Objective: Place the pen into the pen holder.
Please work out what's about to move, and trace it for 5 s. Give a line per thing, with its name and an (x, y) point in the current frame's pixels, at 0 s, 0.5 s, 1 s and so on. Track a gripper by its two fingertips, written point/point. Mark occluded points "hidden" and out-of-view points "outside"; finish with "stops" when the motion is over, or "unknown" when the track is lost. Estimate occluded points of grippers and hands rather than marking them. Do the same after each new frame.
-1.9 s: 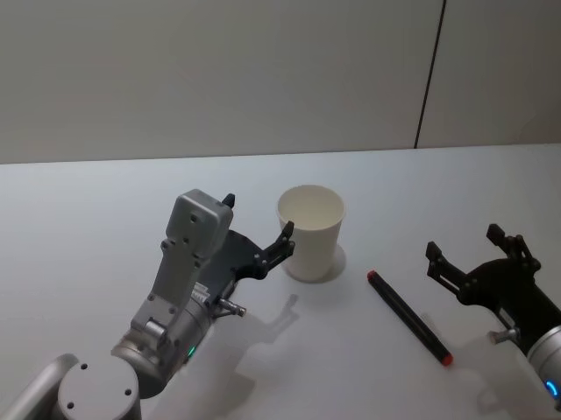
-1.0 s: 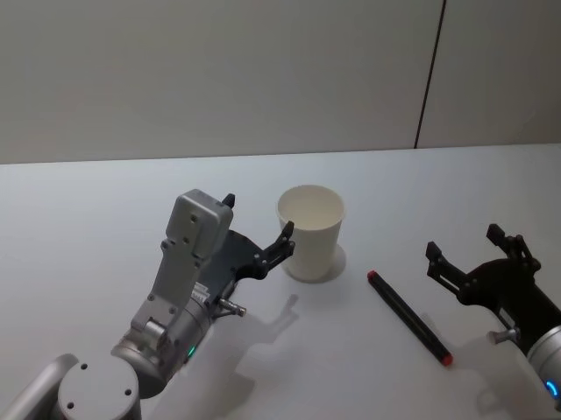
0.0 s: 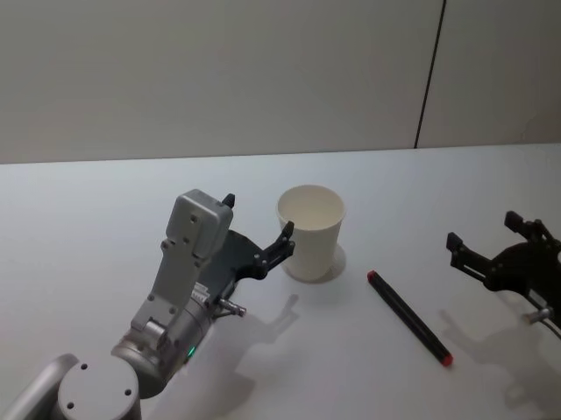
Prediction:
black marker with red ends: (409, 318) (409, 318) (409, 318) (409, 318) (409, 318) (409, 318) (409, 318) (407, 317) (406, 317) (407, 311) (411, 289)
robot's right gripper: (450, 241)/(506, 219) (435, 259)/(488, 238) (418, 270)/(471, 254) (402, 286)/(454, 273) (386, 308)/(435, 292) (384, 323)/(425, 307) (391, 325)/(418, 314) (388, 328)/(410, 318) (394, 323)/(404, 318) (400, 314)/(410, 310) (407, 291)/(417, 286)

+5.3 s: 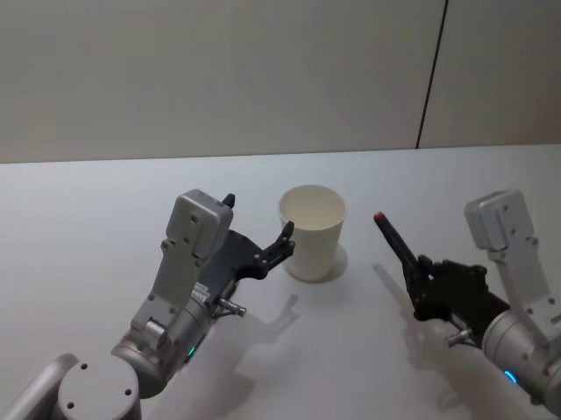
black marker with red ends: (414, 268) (409, 225) (397, 182) (375, 149) (344, 140) (319, 144) (301, 175) (297, 220) (300, 225) stops
robot's right gripper: (409, 272)/(419, 267) (406, 231)/(416, 225) (395, 189)/(406, 182) (367, 152)/(378, 143) (335, 144)/(345, 135) (313, 149)/(322, 141) (292, 153)/(302, 144) (273, 160)/(303, 132) (269, 163)/(313, 123) (296, 156)/(347, 119) (358, 157)/(417, 127)

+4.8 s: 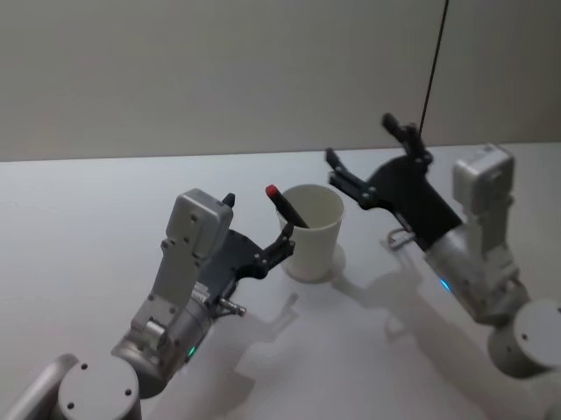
robot's left gripper: (230, 202)/(286, 230) (230, 202)/(286, 230) (230, 202)/(286, 230) (230, 202)/(286, 230) (228, 206)/(283, 234) (212, 225)/(266, 251) (194, 248)/(247, 269) (188, 259)/(241, 278) (185, 272)/(238, 290) (187, 282)/(239, 299) (197, 287)/(238, 302)
robot's right gripper: (330, 155)/(385, 122) (403, 166)/(467, 142) (452, 184)/(520, 168) (468, 191)/(538, 177) (472, 194)/(543, 181) stops

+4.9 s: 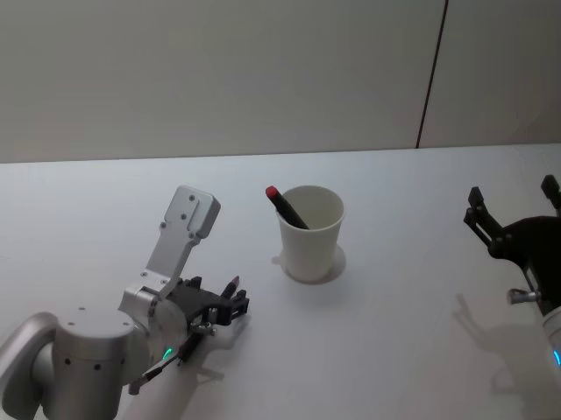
black ballpoint pen with silver tip: (207, 321) (207, 321) (206, 320) (202, 307) (203, 271) (205, 233) (213, 196) (225, 176) (240, 176) (258, 183) (275, 189)
robot's left gripper: (195, 286)/(239, 301) (209, 295)/(227, 301) (213, 299)/(220, 302) (208, 284)/(215, 286) (203, 248)/(211, 250) (204, 204)/(212, 206) (213, 164)/(221, 166) (223, 143)/(230, 146) (248, 147)/(256, 151) (272, 157)/(280, 162) (279, 161)/(286, 167)
robot's right gripper: (474, 195)/(544, 182) (474, 195)/(544, 182) (474, 195)/(544, 182) (474, 195)/(544, 182) (474, 195)/(544, 182) (474, 195)/(544, 182) (474, 195)/(544, 182) (474, 195)/(544, 182) (474, 195)/(544, 182) (474, 195)/(544, 182) (459, 199)/(527, 184)

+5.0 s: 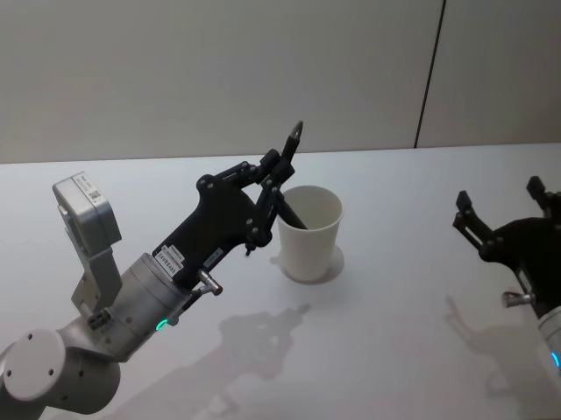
robot's right gripper: (461, 199)/(530, 183) (429, 213)/(490, 191) (389, 233)/(441, 203) (349, 253)/(391, 214) (321, 263)/(356, 220) (304, 257)/(333, 215) (287, 250)/(312, 209) (274, 250)/(295, 209) (262, 252)/(280, 210) (256, 251)/(274, 208) (255, 250)/(272, 208)

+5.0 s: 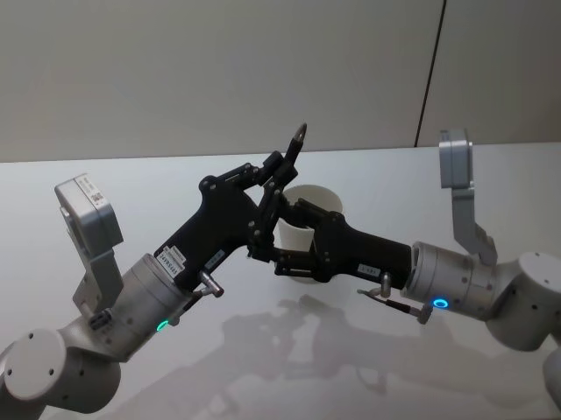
black ballpoint pen with silver tip: (277, 191) (277, 191) (277, 191) (277, 190) (278, 189) (279, 188) (279, 188) (279, 188) (279, 188) (281, 186) (288, 179)
robot's left gripper: (282, 163)/(289, 169) (282, 163)/(289, 169) (282, 163)/(289, 169) (282, 163)/(289, 169) (282, 163)/(289, 169) (282, 163)/(289, 169) (282, 163)/(289, 169) (275, 151)/(303, 175) (263, 143)/(314, 185) stops
robot's right gripper: (255, 250)/(272, 208) (254, 250)/(271, 208) (254, 249)/(271, 209) (256, 239)/(266, 216) (264, 231)/(266, 225) (264, 231)/(266, 225) (264, 231)/(266, 225) (264, 231)/(266, 225) (264, 231)/(266, 225) (264, 231)/(266, 225) (272, 222)/(275, 216)

